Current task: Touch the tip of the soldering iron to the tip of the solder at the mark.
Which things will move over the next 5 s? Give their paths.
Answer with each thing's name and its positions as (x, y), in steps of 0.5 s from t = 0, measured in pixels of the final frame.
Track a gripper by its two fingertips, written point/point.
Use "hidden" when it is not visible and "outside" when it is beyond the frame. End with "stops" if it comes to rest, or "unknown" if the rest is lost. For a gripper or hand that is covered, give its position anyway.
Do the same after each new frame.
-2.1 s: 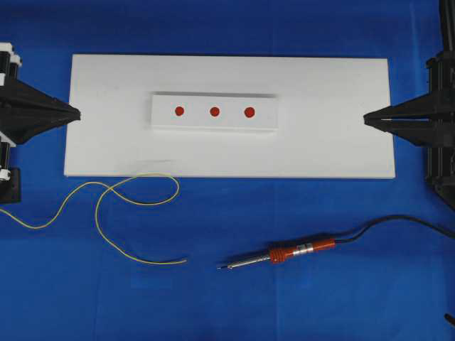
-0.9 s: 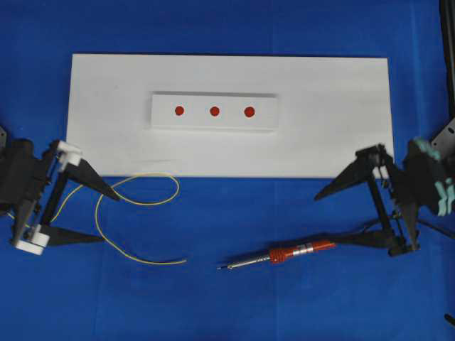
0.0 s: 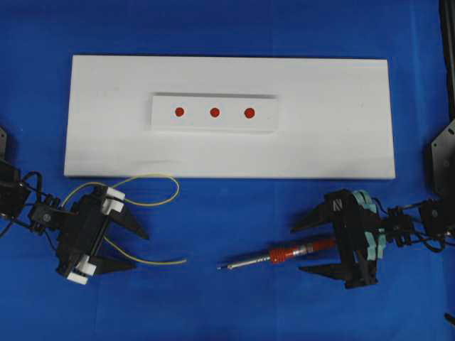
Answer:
red-handled soldering iron: (282, 254) (279, 253) (276, 255) (292, 248) (302, 215) (299, 172) (295, 146) (292, 120) (285, 108) (276, 107) (259, 108)
yellow solder wire: (103, 211) (103, 210) (102, 211) (100, 209) (95, 195) (96, 181) (98, 171) (99, 162) (97, 159) stops
robot's left gripper: (143, 239)/(128, 273) (129, 259)/(127, 263) (131, 262)/(129, 266) (130, 253)/(128, 258) (132, 226)/(131, 231) (153, 170)/(152, 175) (163, 119)/(164, 124) (164, 116)/(164, 121) (143, 120)/(143, 124) (143, 130)/(143, 135) (143, 132)/(144, 136)
robot's right gripper: (304, 271)/(298, 230) (299, 253)/(298, 247) (295, 255)/(294, 249) (313, 252)/(311, 245) (325, 225)/(323, 219) (317, 167)/(317, 161) (309, 119)/(311, 113) (309, 118)/(311, 112) (303, 117)/(304, 111) (295, 116)/(297, 110) (274, 116)/(276, 110)

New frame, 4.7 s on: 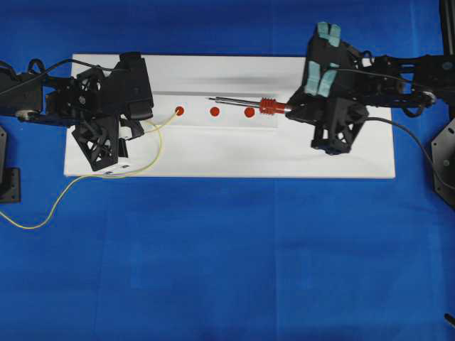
red-handled soldering iron: (272, 107) (250, 109) (242, 115) (240, 117) (238, 115) (239, 116) (239, 116) (239, 116) (239, 116) (239, 116) (256, 111)
yellow solder wire: (95, 159) (95, 159) (95, 159) (95, 159) (95, 159) (95, 159) (96, 159) (96, 159) (96, 159) (86, 160) (82, 160)
robot's left gripper: (143, 132)/(143, 136) (143, 132)/(144, 136) (143, 132)/(144, 136) (143, 132)/(144, 136) (143, 132)/(143, 136) (142, 132)/(143, 136) (144, 134)/(145, 138) (144, 134)/(145, 138) (144, 133)/(145, 138) (121, 130)/(122, 135) (104, 128)/(105, 133)
robot's right gripper: (289, 115)/(291, 109) (265, 117)/(266, 111) (253, 120)/(255, 114) stops

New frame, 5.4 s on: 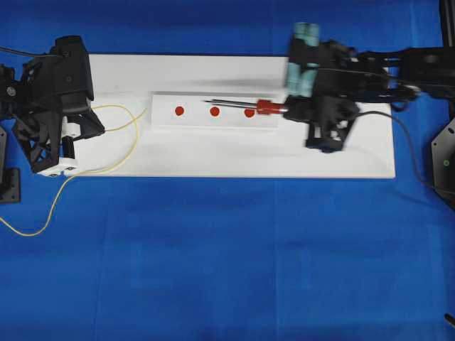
red-handled soldering iron: (269, 107) (295, 110) (294, 110) (293, 111) (289, 114) (275, 118) stops
yellow solder wire: (79, 160) (81, 160) (95, 161) (102, 161) stops
robot's left gripper: (104, 129)/(104, 134) (113, 130)/(113, 135) (164, 133)/(165, 137) (185, 134)/(185, 139) (184, 132)/(185, 136) stops
robot's right gripper: (286, 116)/(288, 110) (312, 118)/(314, 113) (312, 119)/(313, 113) (312, 119)/(313, 114) (306, 122)/(308, 117) (289, 127)/(291, 121) stops

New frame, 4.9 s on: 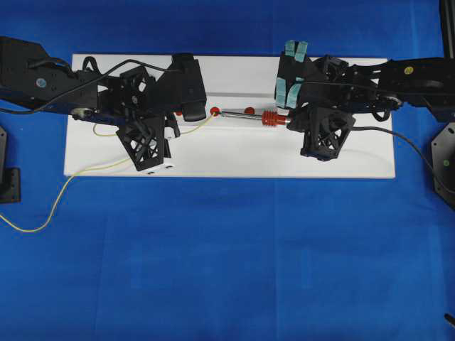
red-handled soldering iron: (273, 119) (273, 119) (273, 119) (273, 118) (289, 116) (315, 114) (321, 115) (321, 115) (320, 115) (314, 120) (312, 122)
yellow solder wire: (102, 161) (99, 160) (96, 160) (94, 160) (94, 160) (94, 160) (101, 159) (114, 159) stops
robot's left gripper: (181, 133)/(182, 137) (181, 132)/(182, 137) (175, 130)/(176, 135) (154, 128)/(155, 133) (155, 128)/(156, 133) (155, 128)/(156, 132) (173, 125)/(174, 130) (218, 132)/(219, 137) (223, 132)/(224, 136) (220, 132)/(221, 137) (219, 132)/(220, 137)
robot's right gripper: (289, 126)/(291, 121) (289, 127)/(291, 121) (289, 127)/(291, 121) (289, 126)/(291, 121) (298, 122)/(300, 117) (338, 124)/(340, 118) (338, 124)/(340, 119) (338, 124)/(340, 118) (338, 124)/(339, 118) (331, 129)/(333, 124) (329, 131)/(331, 125)

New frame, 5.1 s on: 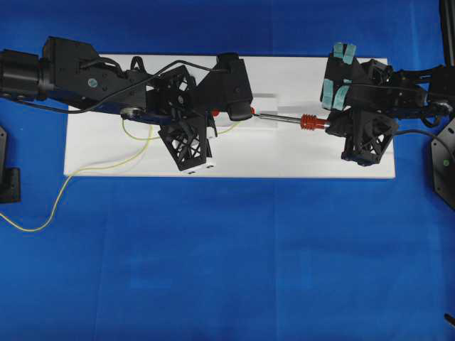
red-handled soldering iron: (312, 122) (311, 120) (311, 119) (311, 119) (311, 119) (311, 119) (311, 119) (310, 119) (315, 116) (324, 110) (327, 122)
yellow solder wire: (116, 159) (116, 159) (116, 159) (116, 159) (116, 159) (116, 159) (116, 159) (110, 158) (104, 158) (100, 157) (97, 163)
robot's left gripper: (219, 132)/(220, 137) (219, 132)/(220, 137) (219, 132)/(220, 137) (219, 133)/(220, 137) (220, 132)/(220, 137) (219, 133)/(220, 137) (219, 133)/(220, 137) (212, 128)/(212, 132) (179, 121)/(180, 126) (169, 119)/(170, 124) (159, 128)/(160, 133)
robot's right gripper: (329, 131)/(331, 126) (328, 129)/(329, 123) (327, 128)/(329, 123) (327, 128)/(329, 123) (327, 128)/(329, 123) (327, 128)/(329, 123) (327, 128)/(329, 123) (327, 128)/(328, 122) (325, 127)/(326, 121) (344, 119)/(346, 113) (346, 119)/(347, 114)

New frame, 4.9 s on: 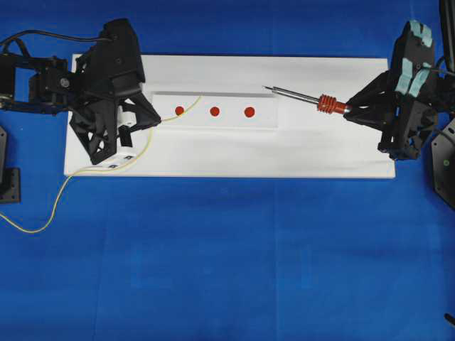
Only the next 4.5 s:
red-handled soldering iron: (331, 105) (315, 178) (294, 229) (278, 250) (278, 254) stops
yellow solder wire: (96, 157) (99, 185) (100, 201) (101, 205) stops
robot's left gripper: (161, 119)/(162, 124) (148, 195)/(148, 200) (139, 239)/(138, 244) (149, 253)/(147, 257) (149, 233)/(138, 278) (128, 201)/(114, 251) (93, 131)/(81, 185) (59, 116)/(53, 167) stops
robot's right gripper: (348, 116)/(350, 110) (339, 184)/(339, 177) (313, 236)/(311, 230) (295, 257)/(294, 251) (297, 280)/(289, 234) (317, 234)/(306, 184) (363, 162)/(360, 110) (370, 156)/(370, 110) (366, 156)/(367, 112) (366, 156)/(367, 112)

